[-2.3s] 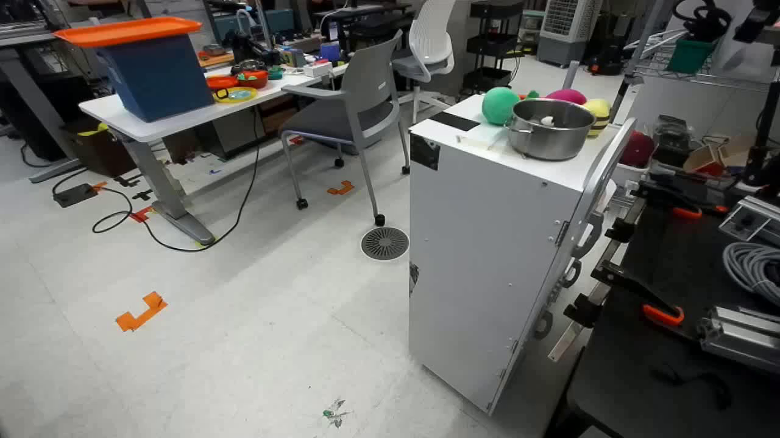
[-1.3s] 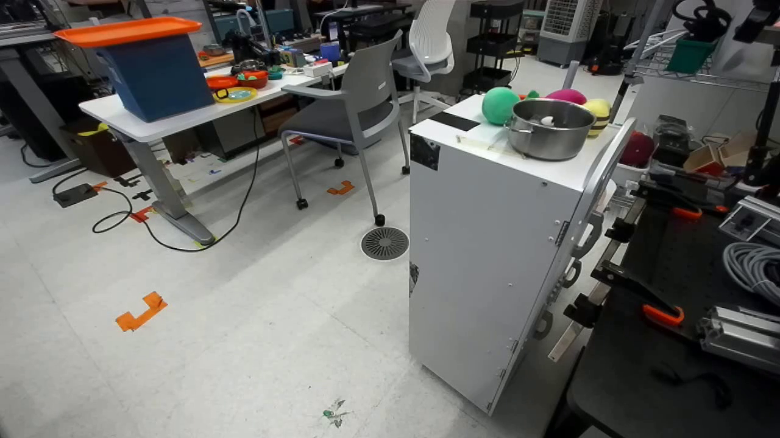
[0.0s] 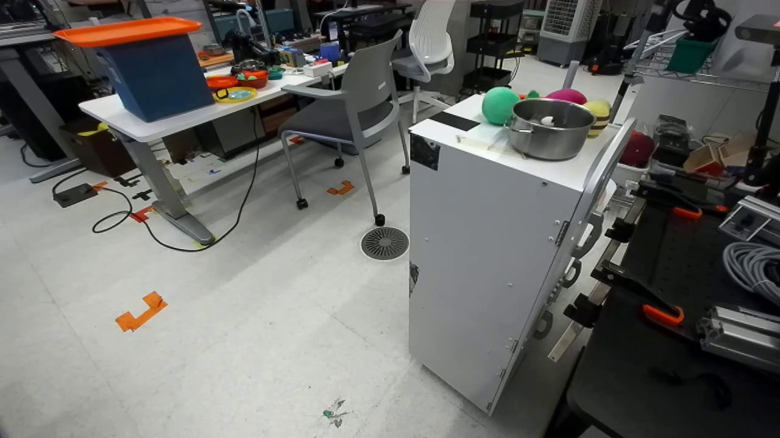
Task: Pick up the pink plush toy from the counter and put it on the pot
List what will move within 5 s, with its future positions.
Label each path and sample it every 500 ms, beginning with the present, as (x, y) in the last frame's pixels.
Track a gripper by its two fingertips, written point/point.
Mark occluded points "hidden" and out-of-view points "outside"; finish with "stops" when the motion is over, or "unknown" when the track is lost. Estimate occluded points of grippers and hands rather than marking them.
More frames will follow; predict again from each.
black robot gripper: outside outside outside outside (604, 32)/(659, 35) (608, 47)/(669, 56) (614, 54)/(682, 67) (615, 54)/(686, 65) (599, 52)/(667, 59) (580, 47)/(648, 52) (564, 42)/(633, 45)

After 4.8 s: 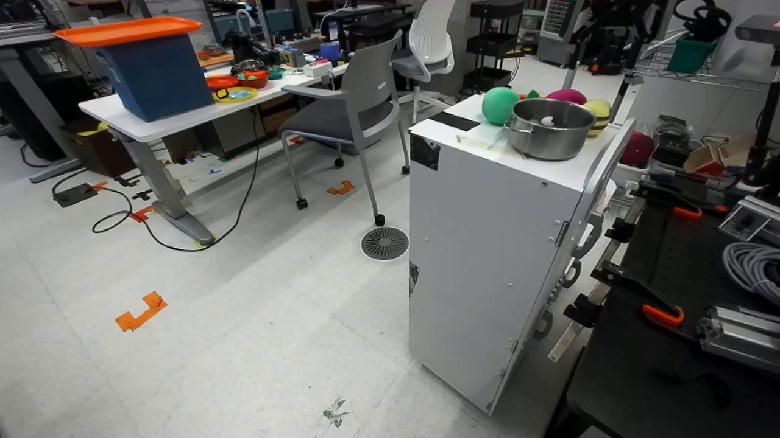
pink plush radish with green leaves: (557, 102) (557, 102) (557, 102) (557, 102) (557, 102) (558, 102) (558, 102) (558, 101) (557, 99) (552, 84) (569, 67)
black robot gripper: (570, 43)/(640, 46) (555, 43)/(621, 45) (544, 80)/(597, 80) (539, 89)/(590, 88) (536, 96)/(582, 95) (547, 99)/(569, 98) (553, 100)/(562, 100) (553, 98)/(562, 98) (553, 94)/(562, 94) (552, 75)/(561, 77) (569, 56)/(578, 57)

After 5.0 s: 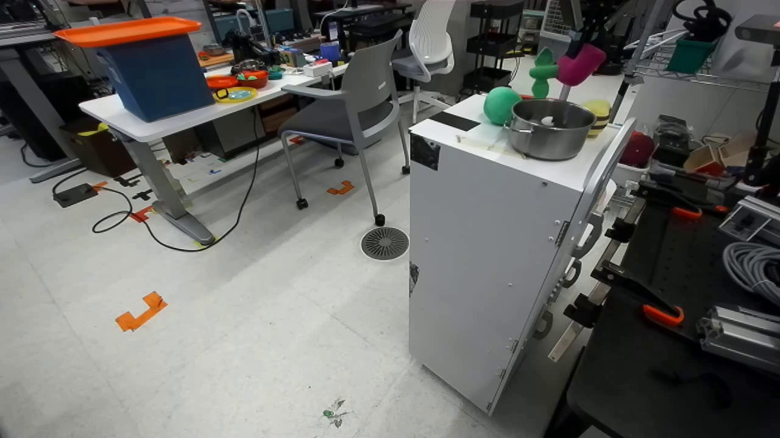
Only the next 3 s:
pink plush radish with green leaves: (569, 67) (607, 44) (613, 44) (612, 49) (596, 65) (571, 87) (547, 108)
black robot gripper: (569, 56)/(578, 57) (608, 30)/(617, 31) (615, 29)/(625, 30) (614, 35)/(624, 36) (608, 42)/(627, 44) (598, 50)/(632, 54) (588, 57)/(637, 63)

